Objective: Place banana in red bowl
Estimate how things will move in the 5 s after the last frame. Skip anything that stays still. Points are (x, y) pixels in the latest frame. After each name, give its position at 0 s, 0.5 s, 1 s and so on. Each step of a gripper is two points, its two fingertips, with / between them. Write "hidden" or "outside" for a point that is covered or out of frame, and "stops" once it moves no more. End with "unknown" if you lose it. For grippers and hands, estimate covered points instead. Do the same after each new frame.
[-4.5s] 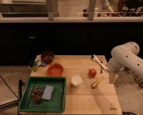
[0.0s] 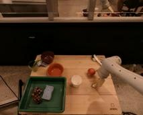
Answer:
yellow banana: (97, 83) (97, 83) (97, 83) (97, 83) (97, 82) (98, 80) (99, 80) (98, 78) (96, 75) (95, 73) (93, 70)
red apple: (91, 72) (88, 76) (80, 77) (79, 76) (79, 75) (85, 76) (88, 76) stops
robot's right gripper: (99, 86)/(96, 73) (99, 87)/(96, 73) (99, 87)/(95, 74) (98, 88)/(94, 75) (97, 87)/(94, 77) (96, 83)/(96, 80) (97, 81)/(97, 80) (98, 77)/(97, 76) (99, 74)/(99, 73) (98, 71)/(98, 70) (94, 70)/(94, 69)

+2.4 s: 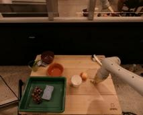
yellow banana: (98, 80) (99, 81) (98, 78) (96, 76) (95, 73) (94, 70) (92, 68) (90, 67) (87, 66) (85, 66) (82, 65)
red apple: (84, 76) (88, 76) stops
robot's right gripper: (96, 83)/(95, 80) (97, 81)/(97, 80) (97, 78)/(97, 77) (99, 74)/(98, 74) (99, 71)/(98, 70) (95, 70)/(94, 69) (91, 69)/(90, 67) (87, 69)/(86, 67) (86, 71)/(83, 65) (84, 70)/(82, 66) (81, 68)/(80, 66)

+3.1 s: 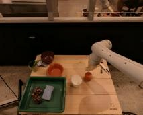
yellow banana: (92, 67) (89, 67) (87, 66) (84, 66) (82, 65) (79, 65) (77, 64) (74, 64) (72, 63) (70, 63) (67, 62)
robot's right gripper: (90, 69)/(89, 67) (87, 70)/(86, 67) (86, 71)/(83, 65) (84, 69)/(82, 65) (80, 68)/(79, 66) (78, 67)/(77, 65) (75, 67)/(74, 65) (72, 67)/(71, 65) (69, 66)/(67, 64) (67, 65)/(66, 63) (66, 64)/(64, 62)

